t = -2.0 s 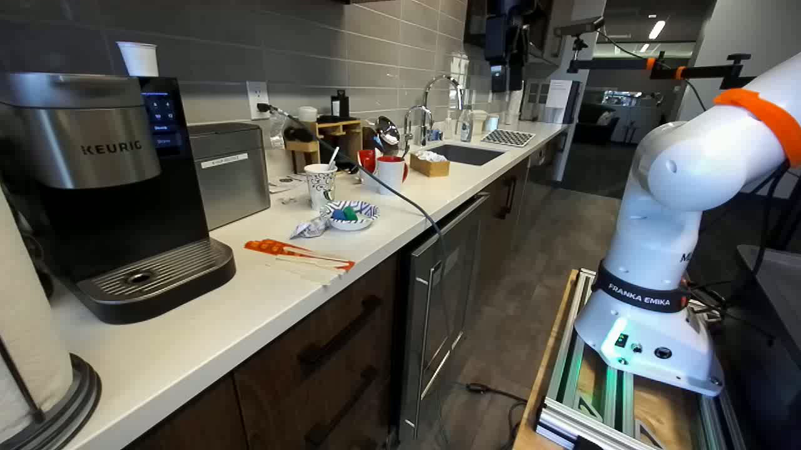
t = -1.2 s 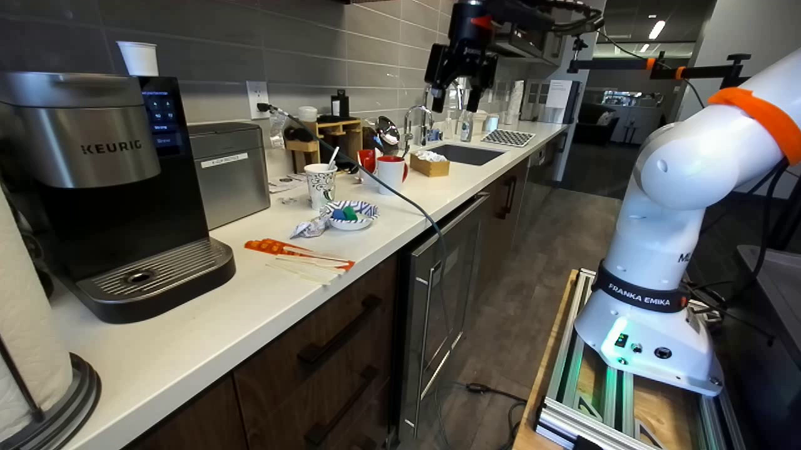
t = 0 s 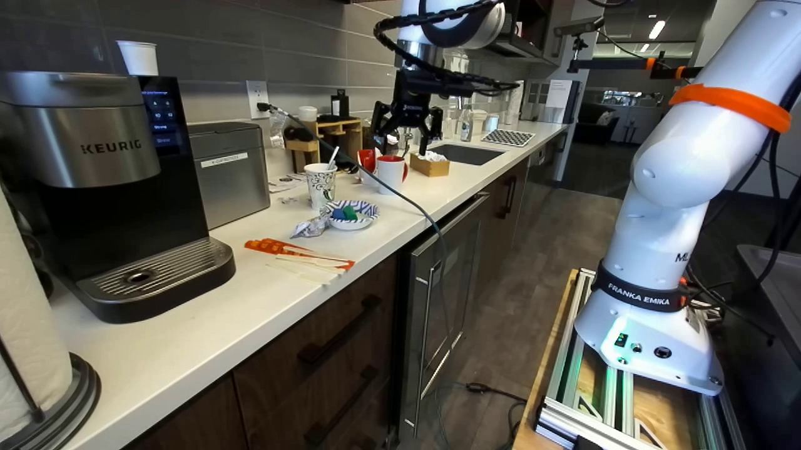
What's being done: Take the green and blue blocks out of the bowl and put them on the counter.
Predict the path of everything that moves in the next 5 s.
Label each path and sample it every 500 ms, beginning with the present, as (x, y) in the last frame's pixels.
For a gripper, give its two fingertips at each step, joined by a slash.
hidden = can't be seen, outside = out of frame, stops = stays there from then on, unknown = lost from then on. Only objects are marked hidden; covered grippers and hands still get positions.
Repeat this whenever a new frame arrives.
green block: (349, 214) (349, 214) (349, 214) (349, 214) (349, 214) (350, 214) (350, 213) (347, 209) (330, 197) (309, 191) (291, 207)
gripper: (421, 155)/(385, 155) (388, 175)/(355, 172) (371, 188)/(337, 185) (373, 194)/(340, 191) (364, 207)/(341, 205) (359, 212)/(344, 211) (357, 216)/(340, 214) (352, 215)/(340, 214) (343, 192)/(331, 191) (306, 183)/(293, 183) (290, 202)/(278, 203)

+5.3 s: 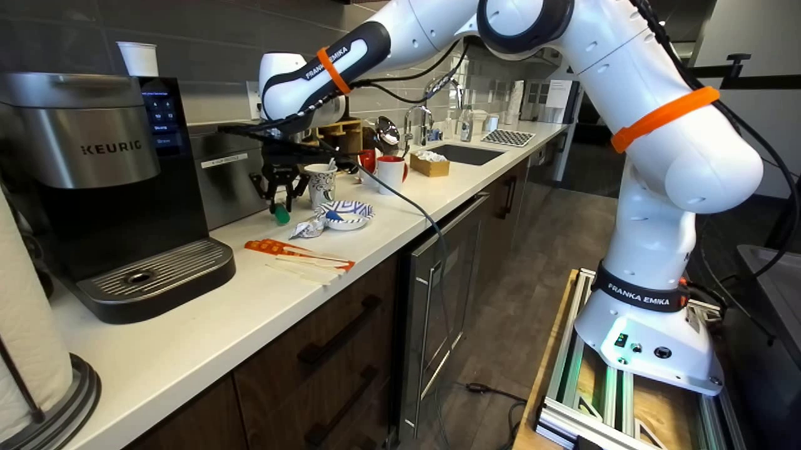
blue block: (334, 216) (334, 216) (334, 216) (335, 216) (336, 216) (338, 216) (337, 209) (325, 187) (303, 196) (296, 203) (291, 209)
gripper: (288, 210)/(274, 212) (293, 199)/(260, 203) (315, 193)/(281, 198) (342, 202)/(313, 205) (348, 216)/(325, 217) (342, 221)/(333, 220) (341, 211)/(331, 210) (329, 188)/(318, 187) (306, 197)/(294, 197) (302, 204)/(290, 204) (299, 209)/(287, 210)

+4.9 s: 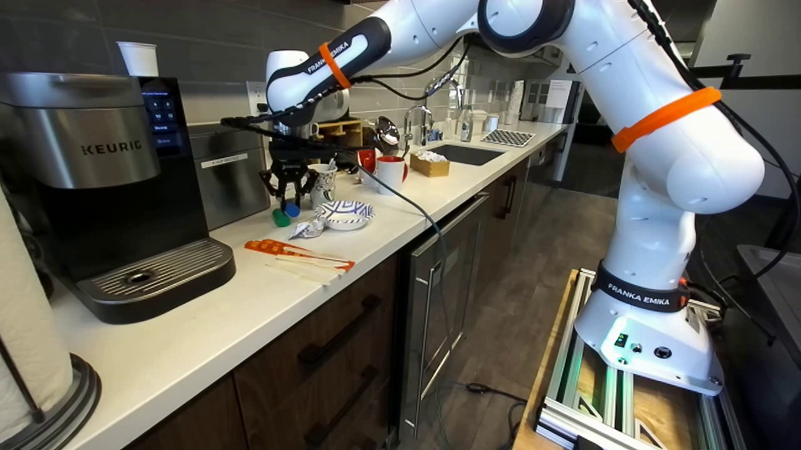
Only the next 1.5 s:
gripper: (297, 208)/(285, 209) (306, 211)/(289, 214) (314, 191)/(279, 194) (327, 194)/(295, 202)

